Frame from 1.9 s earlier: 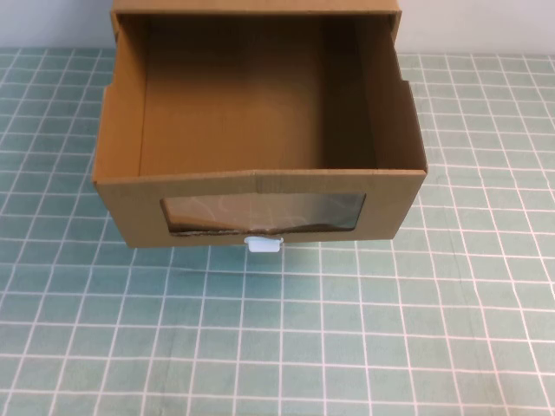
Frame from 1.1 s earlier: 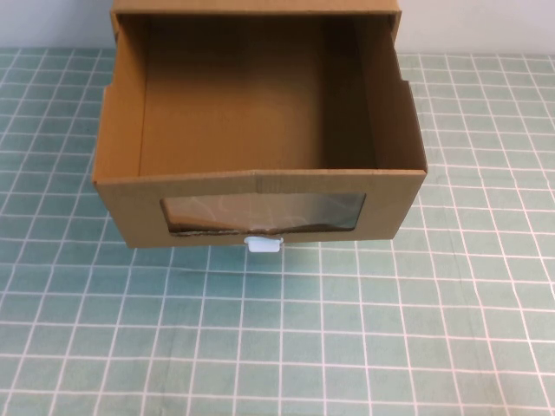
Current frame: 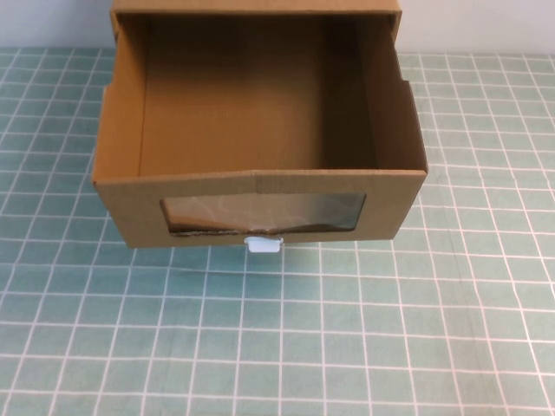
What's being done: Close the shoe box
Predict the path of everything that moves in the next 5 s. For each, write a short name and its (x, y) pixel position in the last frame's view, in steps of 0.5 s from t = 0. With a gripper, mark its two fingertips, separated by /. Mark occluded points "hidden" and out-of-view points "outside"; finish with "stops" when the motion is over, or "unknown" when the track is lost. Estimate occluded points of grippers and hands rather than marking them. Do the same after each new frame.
brown cardboard shoe box drawer: (259, 129) (259, 129) (259, 129) (259, 129) (259, 129) (259, 129) (259, 129) (257, 131) (250, 99) (238, 89) (238, 87)
robot's left gripper: outside outside outside outside outside outside outside outside outside (255, 8)/(255, 8) (256, 9)/(256, 9)
robot's right gripper: outside outside outside outside (414, 95)/(414, 95) (288, 258)/(288, 258) (214, 260)/(214, 259) (213, 274)/(213, 274) (227, 194)/(227, 194) (209, 177)/(209, 177) (197, 217)/(197, 217)

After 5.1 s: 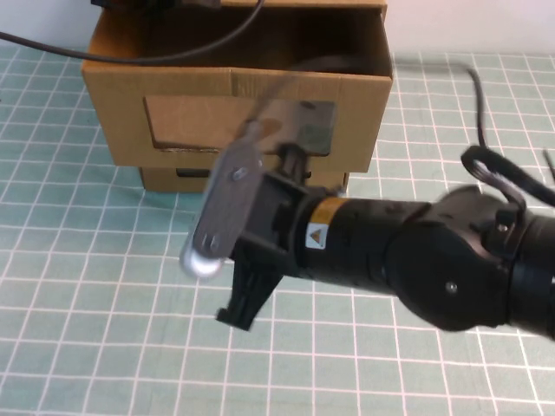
brown cardboard shoe box drawer: (238, 87) (238, 87) (243, 72) (245, 65) (247, 63) (247, 62) (249, 65) (248, 63) (247, 58) stops
robot's left gripper: (256, 9)/(256, 9) (256, 10)/(256, 10) (256, 9)/(256, 9) (256, 10)/(256, 10) outside outside outside outside outside outside (37, 339)/(37, 339)
robot's right gripper: (204, 225)/(204, 225) (261, 160)/(261, 160) (291, 130)/(291, 130) (283, 100)/(283, 100) (250, 110)/(251, 110) (271, 117)/(271, 117) (291, 114)/(291, 114) (288, 51)/(288, 51) outside outside outside

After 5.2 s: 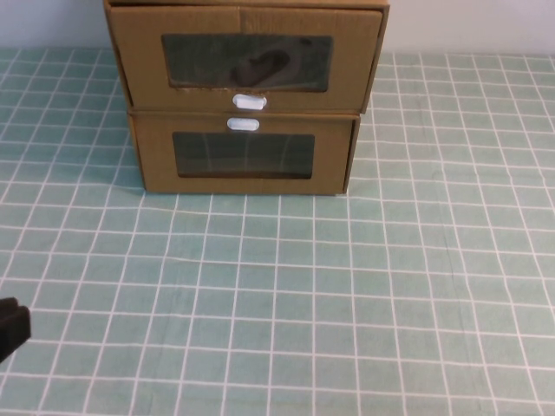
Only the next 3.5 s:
robot's left gripper: (12, 348)/(12, 348) (8, 346)/(8, 346) outside outside outside stops

